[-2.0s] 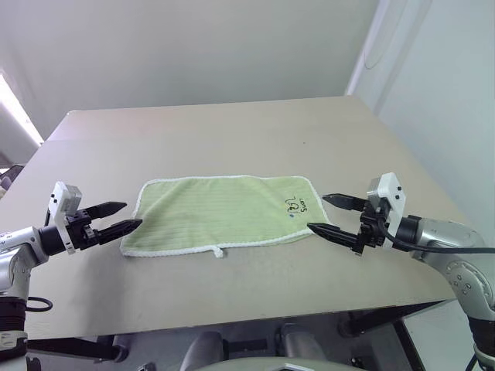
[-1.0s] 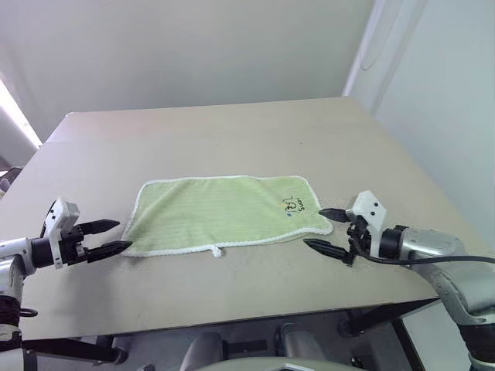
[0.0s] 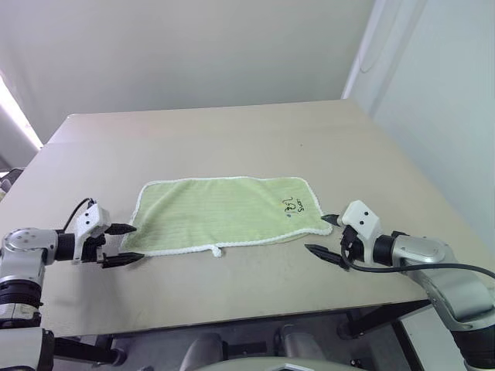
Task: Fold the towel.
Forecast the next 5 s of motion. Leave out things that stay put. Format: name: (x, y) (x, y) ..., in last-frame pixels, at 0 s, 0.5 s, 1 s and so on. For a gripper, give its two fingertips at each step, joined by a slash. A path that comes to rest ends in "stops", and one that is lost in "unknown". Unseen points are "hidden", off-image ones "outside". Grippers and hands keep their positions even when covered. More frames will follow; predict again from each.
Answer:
light green towel: (225, 213) (225, 213) (227, 213) (227, 213) (224, 213) (224, 215) (225, 215) (225, 213) (226, 207) (233, 187) (239, 167)
left gripper: (137, 229)/(145, 255) (134, 235)/(140, 263) (136, 243)/(139, 248) (136, 243)/(139, 248) (127, 242)/(131, 249) (129, 239)/(133, 257) (132, 245)/(135, 259) (132, 242)/(134, 250) (132, 232)/(134, 235) (137, 192)/(138, 196) (143, 153)/(143, 156)
right gripper: (320, 217)/(305, 245) (321, 213)/(305, 240) (322, 213)/(305, 240) (325, 218)/(309, 245) (320, 214)/(306, 241) (318, 213)/(305, 240) (318, 215)/(306, 240) (317, 222)/(310, 234) (319, 219)/(316, 224) (332, 186)/(328, 191) (345, 152)/(340, 157)

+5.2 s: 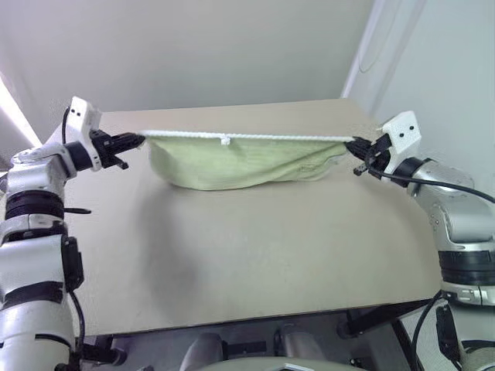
light green towel: (242, 158) (255, 155) (246, 191) (247, 209) (245, 229) (251, 240) (261, 238) (262, 234) (258, 232) stops
left gripper: (145, 137)/(145, 140) (153, 132)/(154, 136) (142, 186)/(144, 189) (135, 213)/(137, 217) (127, 230)/(129, 234) (142, 221)/(144, 225) (165, 201)/(167, 204) (172, 197)/(174, 200) (165, 189)/(178, 198) (177, 187)/(188, 201) (193, 189)/(199, 207)
right gripper: (350, 139)/(345, 144) (364, 128)/(361, 133) (360, 196)/(354, 201) (362, 230)/(356, 235) (362, 260)/(355, 267) (358, 259)/(351, 265) (358, 234)/(351, 238) (355, 226)/(348, 231) (359, 216)/(337, 228) (357, 237)/(340, 237) (352, 264)/(343, 250)

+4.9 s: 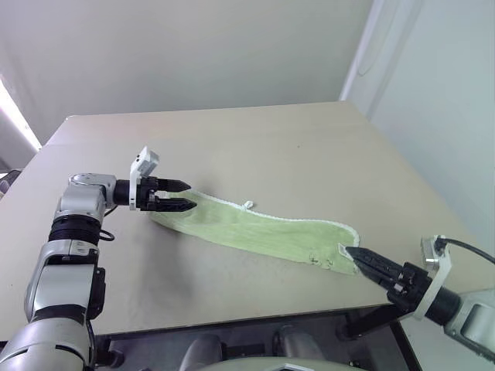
light green towel: (257, 231) (257, 231) (257, 231) (258, 231) (262, 231) (273, 233) (277, 232) (266, 231) (251, 229) (245, 231) (243, 232)
left gripper: (191, 187)/(197, 204) (203, 198)/(207, 216) (204, 198)/(208, 217) (203, 199)/(208, 219) (201, 198)/(207, 217) (199, 193)/(206, 212) (198, 190)/(206, 208) stops
right gripper: (353, 260)/(345, 247) (344, 277)/(334, 259) (345, 275)/(335, 254) (347, 267)/(340, 251) (359, 260)/(355, 255) (374, 249)/(371, 245) (374, 222)/(371, 218) (340, 215)/(337, 212) (295, 210)/(292, 207) (265, 223)/(262, 221) (254, 233)/(251, 231)

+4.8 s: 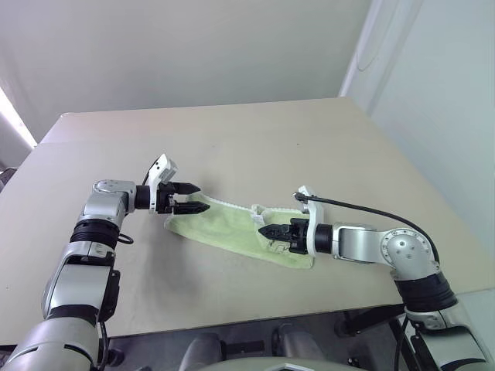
light green towel: (243, 232) (242, 232) (242, 232) (242, 232) (242, 231) (240, 231) (239, 231) (236, 230) (231, 229) stops
left gripper: (201, 189)/(210, 206) (200, 190)/(209, 208) (195, 190)/(205, 206) (180, 199)/(192, 209) (178, 215)/(187, 221) (179, 219)/(185, 220) (179, 221)/(183, 222) (171, 216)/(174, 217) (163, 208)/(166, 209) (164, 212)/(166, 213) (158, 212)/(161, 213)
right gripper: (261, 232)/(258, 230) (244, 234)/(241, 232) (269, 210)/(252, 223) (274, 213)/(255, 233) (276, 213)/(254, 231) (277, 207)/(255, 226) (278, 206)/(256, 224) (281, 201)/(259, 220) (288, 201)/(268, 222) stops

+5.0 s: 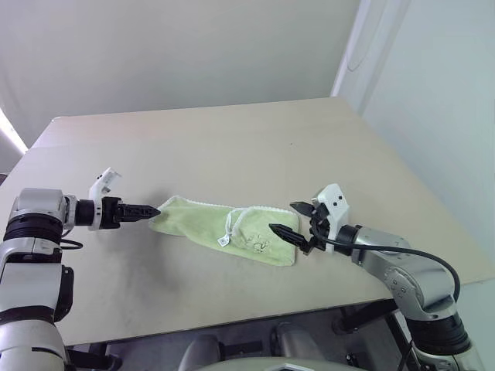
light green towel: (229, 230) (234, 230) (238, 230) (234, 230) (241, 226) (247, 223) (256, 227) (259, 231) (257, 232) (257, 233) (254, 236)
left gripper: (158, 212)/(161, 213) (163, 219)/(167, 219) (176, 221)/(180, 221) (174, 220)/(177, 220) (199, 209)/(202, 209) (224, 198)/(227, 199) (252, 227)/(254, 230) (265, 234)/(267, 240) (262, 196)/(262, 213) (248, 196)/(252, 220) (242, 206)/(245, 234)
right gripper: (289, 204)/(268, 224) (291, 202)/(270, 222) (291, 207)/(271, 231) (294, 223)/(279, 254) (295, 225)/(280, 256) (297, 228)/(281, 258) (306, 229)/(287, 257) (311, 225)/(290, 253) (314, 205)/(291, 230) (293, 199)/(270, 218) (281, 217)/(260, 238)

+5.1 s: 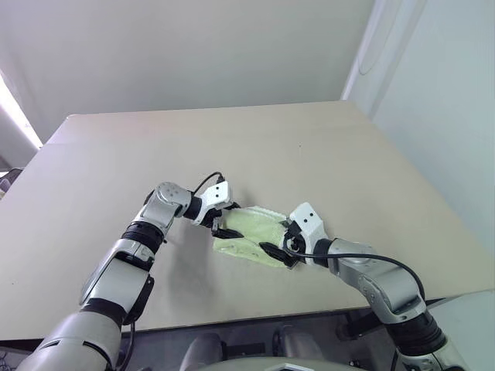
light green towel: (253, 237) (251, 236) (251, 235) (251, 235) (251, 234) (251, 234) (260, 227) (304, 200) (348, 173) (345, 188) (331, 206)
left gripper: (241, 208)/(244, 237) (230, 213)/(236, 242) (225, 187)/(228, 209) (210, 203)/(211, 228) (209, 207)/(210, 232) (208, 209)/(209, 235) (205, 212)/(207, 239) (208, 211)/(210, 237) stops
right gripper: (280, 222)/(258, 243) (286, 216)/(266, 237) (280, 209)/(264, 238) (257, 229)/(251, 266) (255, 229)/(251, 265) (255, 232)/(253, 262) (268, 238)/(267, 244) (313, 206)/(312, 211) (359, 173)/(357, 177) (357, 179)/(350, 186) (343, 184)/(324, 200)

